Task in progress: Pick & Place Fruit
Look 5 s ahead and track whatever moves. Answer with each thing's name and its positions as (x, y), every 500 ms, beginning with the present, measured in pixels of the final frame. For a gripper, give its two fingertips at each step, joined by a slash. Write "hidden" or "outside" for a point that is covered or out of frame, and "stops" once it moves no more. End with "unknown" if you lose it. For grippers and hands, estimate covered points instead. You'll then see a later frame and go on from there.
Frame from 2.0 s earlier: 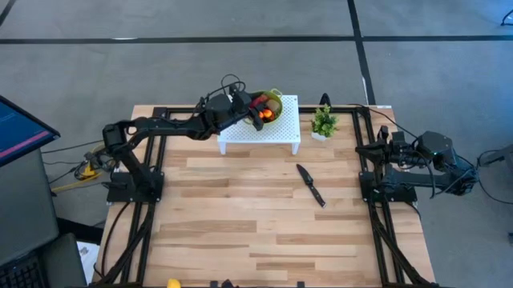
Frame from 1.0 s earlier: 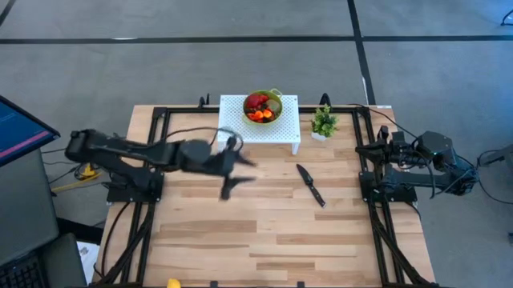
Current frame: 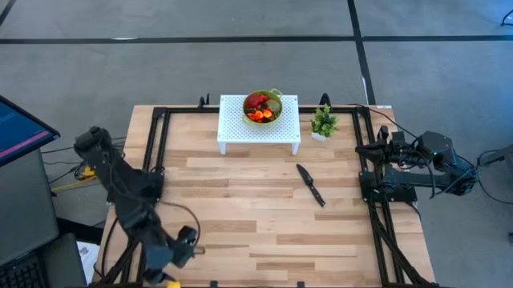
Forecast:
yellow lemon: (174, 285) (174, 285) hidden hidden hidden hidden hidden hidden (263, 192) (293, 185) (306, 189)
robot's left gripper: (193, 257)/(176, 280) (180, 269)/outside (178, 272)/outside (181, 275)/outside (185, 273)/outside (187, 273)/(181, 284) (199, 255)/(193, 265) (233, 211)/(229, 221) (255, 180)/(251, 189) (272, 179)/(270, 188) (275, 173)/(274, 186)

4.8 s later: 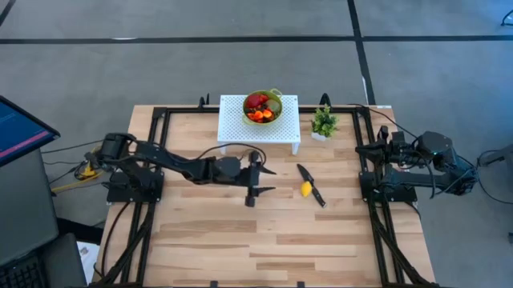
robot's left gripper: (276, 176)/(275, 188) (271, 165)/(271, 178) (267, 160)/(267, 173) stops
robot's right gripper: (355, 150)/(355, 149) (355, 150)/(355, 149) (358, 143)/(358, 142) (327, 144)/(327, 144) (306, 156)/(306, 156) (297, 168)/(297, 168) (304, 187)/(304, 187) (299, 195)/(305, 186) stops

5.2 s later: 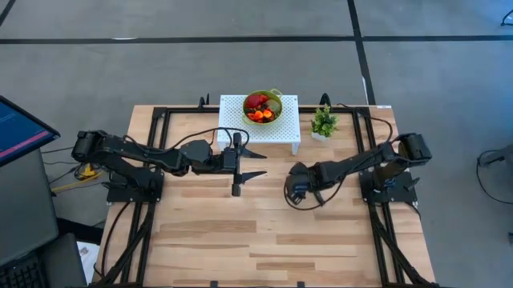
robot's left gripper: (267, 159)/(267, 172) (267, 159)/(267, 172) (267, 158)/(267, 171) (267, 158)/(267, 171) (267, 158)/(267, 171) (267, 158)/(267, 171) (267, 158)/(267, 171) (267, 158)/(267, 171) (267, 158)/(267, 171) (267, 158)/(267, 171) (247, 156)/(247, 169)
robot's right gripper: (295, 189)/(303, 181) (289, 186)/(297, 178) (291, 193)/(300, 185) (292, 190)/(297, 186) (289, 192)/(297, 184) (287, 186)/(294, 180) (286, 189)/(295, 180) (289, 190)/(295, 182) (289, 190)/(295, 183) (289, 190)/(295, 183) (284, 192)/(289, 185)

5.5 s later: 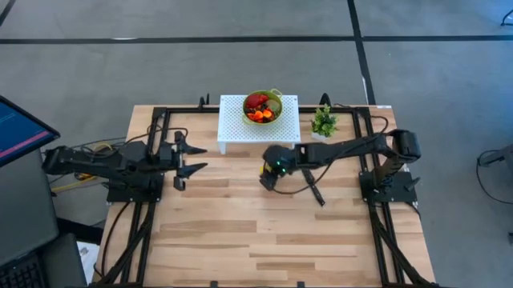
yellow lemon: (266, 169) (256, 125) (260, 100) (263, 97) (263, 101) stops
robot's right gripper: (261, 178)/(267, 171) (246, 133)/(251, 126) (255, 99)/(262, 93) (254, 104)/(261, 99) (253, 103)/(262, 95) (252, 119)/(258, 107) (285, 170)/(293, 157) (305, 191)/(313, 179) (310, 194)/(321, 185) (310, 198)/(320, 189) (309, 201)/(315, 196)

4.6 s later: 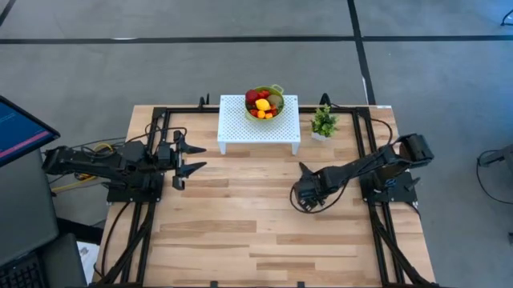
black knife: (312, 183) (302, 186) (296, 183) (289, 179) (293, 162) (306, 137) (297, 124) (289, 119) stops
robot's right gripper: (310, 200)/(319, 191) (310, 200)/(313, 197) (309, 203)/(312, 200) (298, 202)/(300, 199) (300, 179)/(303, 177) (308, 153)/(312, 152) (295, 138)/(299, 138) (286, 128)/(290, 127) (287, 130)/(291, 129) (285, 131)/(291, 129) (286, 125)/(292, 124)

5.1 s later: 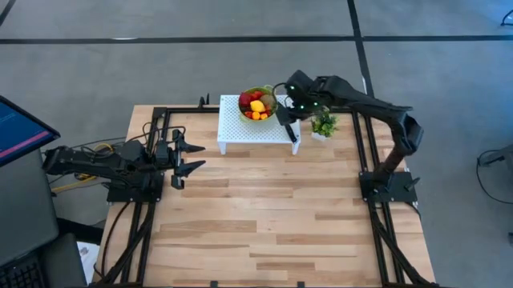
robot's left gripper: (205, 149)/(206, 161) (205, 149)/(206, 161) (205, 149)/(206, 161) (205, 149)/(205, 160) (205, 149)/(205, 160) (205, 148)/(205, 160) (204, 148)/(204, 160) (204, 148)/(204, 159) (199, 149)/(199, 160) (201, 180)/(197, 191) (197, 182)/(193, 193)
robot's right gripper: (285, 122)/(291, 121) (271, 135)/(271, 135) (292, 146)/(292, 145) (300, 145)/(300, 144) (311, 159)/(311, 158) (318, 162)/(318, 161) (322, 155)/(323, 154) stops

